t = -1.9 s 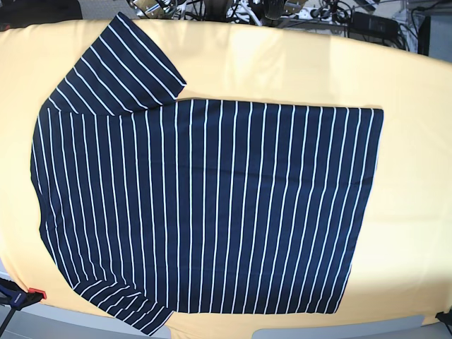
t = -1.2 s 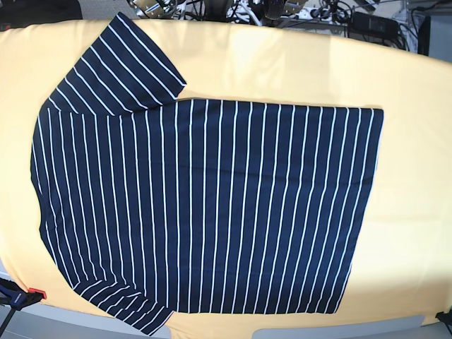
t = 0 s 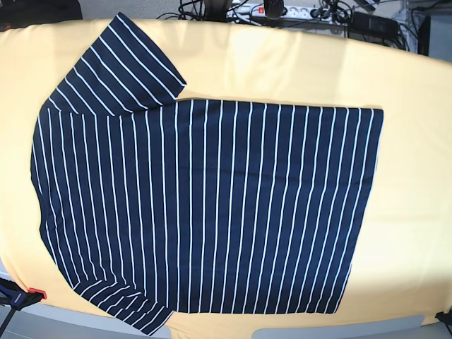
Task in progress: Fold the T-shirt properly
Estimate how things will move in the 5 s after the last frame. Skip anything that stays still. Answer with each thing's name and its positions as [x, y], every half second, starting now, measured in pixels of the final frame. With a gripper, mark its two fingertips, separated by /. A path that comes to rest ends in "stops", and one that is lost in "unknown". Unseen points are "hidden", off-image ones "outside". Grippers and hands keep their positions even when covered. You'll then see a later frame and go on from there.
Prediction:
navy T-shirt with white stripes: [196, 194] [196, 194] [196, 194] [196, 194] [196, 194] [194, 196] [193, 199] [193, 199] [194, 199] [195, 185] [196, 161]
robot's left gripper: outside outside [332, 29]/[331, 28] [358, 76]/[357, 76] [373, 121]/[362, 95] [361, 135]/[356, 109] [363, 135]/[363, 133] [364, 136]/[363, 134] [364, 134]/[364, 132] [362, 112]/[362, 110] [363, 70]/[363, 68]
robot's right gripper: outside outside [98, 18]/[97, 19] [127, 64]/[126, 65] [143, 70]/[142, 71] [144, 70]/[143, 71] [165, 31]/[151, 46] [158, 37]/[140, 56] [106, 62]/[104, 64] [105, 35]/[103, 37] [90, 2]/[88, 3]

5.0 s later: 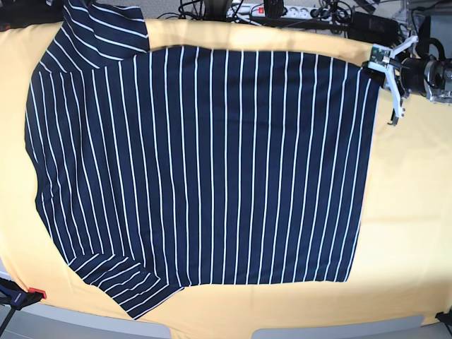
navy T-shirt with white stripes: [196, 160] [194, 160] [193, 160] [192, 176] [191, 191] [193, 197] stops
robot's left gripper: [364, 68]/[365, 66] [364, 57]/[364, 55] [347, 89]/[348, 87] [348, 142]/[347, 140] [356, 170]/[355, 168] [356, 170]/[356, 168] [356, 169]/[355, 168] [388, 208]/[367, 186] [369, 179]/[356, 152] [360, 146]/[358, 116] [379, 146]/[380, 117]
robot's right gripper: [90, 1]/[88, 2] [93, 8]/[91, 9] [85, 86]/[83, 88] [108, 130]/[106, 132] [96, 166]/[94, 167] [85, 197]/[82, 199] [82, 197]/[80, 198] [70, 204]/[49, 211] [73, 162]/[56, 176] [50, 143]/[35, 157] [63, 123]/[49, 139]

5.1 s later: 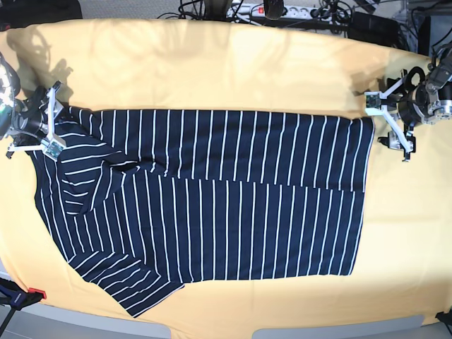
navy T-shirt with white stripes: [194, 197] [194, 197] [194, 197] [193, 198] [193, 198] [192, 200] [191, 200] [191, 188] [190, 168] [190, 156] [191, 154]
robot's left gripper: [378, 144]/[379, 115] [367, 143]/[368, 117] [360, 140]/[359, 120] [362, 141]/[362, 140] [361, 142]/[361, 140] [363, 144]/[363, 143] [373, 147]/[373, 146] [378, 123]/[378, 121] [375, 112]/[375, 111] [373, 88]/[373, 87] [373, 88]/[373, 86]
robot's right gripper: [65, 119]/[51, 135] [62, 119]/[47, 136] [60, 117]/[46, 134] [67, 101]/[57, 121] [46, 101]/[34, 120] [43, 114]/[37, 121] [29, 117]/[27, 119] [29, 96]/[28, 99] [22, 72]/[20, 75] [16, 64]/[15, 67] [25, 58]/[24, 61]

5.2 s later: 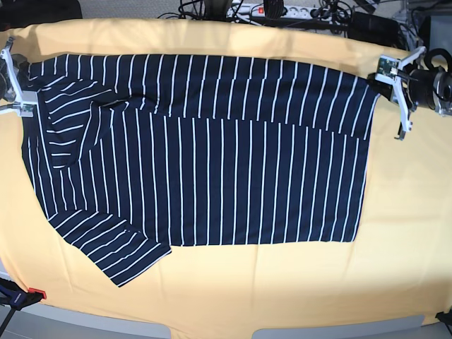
navy T-shirt with white stripes: [191, 154] [190, 149] [190, 140] [190, 135] [190, 133] [190, 133] [190, 133] [190, 133] [190, 133] [195, 139] [206, 150]
robot's left gripper: [369, 83]/[369, 82] [365, 73]/[366, 72] [363, 44]/[363, 43] [369, 47]/[369, 46] [373, 60]/[379, 44] [368, 113]/[370, 93] [437, 230]/[426, 217] [405, 217]/[396, 217] [348, 218]/[337, 217] [332, 219]/[331, 219] [349, 243]/[348, 243]
robot's right gripper: [25, 58]/[24, 61] [18, 44]/[17, 46] [9, 45]/[9, 47] [9, 45]/[8, 47] [5, 42]/[0, 55] [0, 108]/outside outside outside outside [33, 158]/[25, 171] [59, 207]/[37, 223]

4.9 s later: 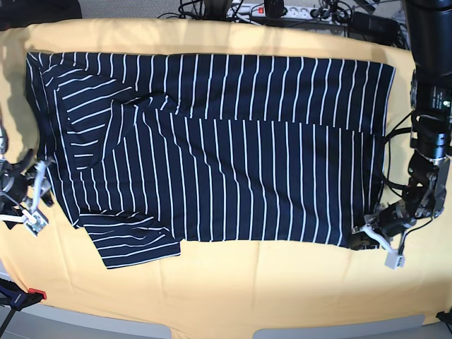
navy T-shirt with white stripes: [206, 150] [206, 149] [206, 149] [206, 149] [206, 149] [206, 150] [206, 153] [208, 158] [209, 163] stops
robot's left gripper: [353, 245]/[352, 245] [339, 241]/[338, 241] [335, 233]/[334, 233] [334, 231]/[333, 231] [334, 231]/[333, 231] [338, 235]/[337, 234] [337, 235]/[336, 235] [344, 264]/[343, 264] [336, 261]/[335, 261] [339, 260]/[338, 260] [347, 272]/[346, 272]
robot's right gripper: [54, 205]/[38, 219] [86, 218]/[64, 222] [107, 233]/[87, 234] [103, 234]/[82, 234] [99, 234]/[95, 234] [86, 250]/[85, 250] [75, 278]/[73, 278] [74, 276]/[73, 276] [91, 271]/[90, 271] [64, 270]/[62, 270] [77, 268]/[76, 268]

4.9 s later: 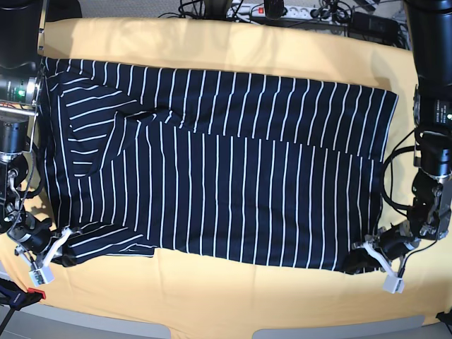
navy T-shirt with white stripes: [208, 167] [208, 167] [208, 167] [208, 167] [207, 161] [206, 152] [203, 143] [200, 133] [201, 129] stops
robot's left gripper: [346, 268]/[345, 268] [347, 269]/[346, 269] [347, 269]/[346, 269] [346, 274]/[345, 274] [344, 263]/[343, 262] [346, 242]/[345, 242] [344, 213]/[343, 213] [359, 178]/[358, 178] [370, 162]/[369, 161] [364, 133]/[364, 132] [370, 139]/[360, 127]
robot's right gripper: [76, 269]/[75, 269] [75, 273]/[74, 273] [69, 277]/[68, 277] [80, 284]/[79, 284] [64, 275]/[63, 275] [61, 259]/[60, 259] [68, 224]/[67, 225] [55, 201]/[54, 202] [57, 186]/[56, 187] [55, 175]/[54, 176] [58, 185]/[45, 193]

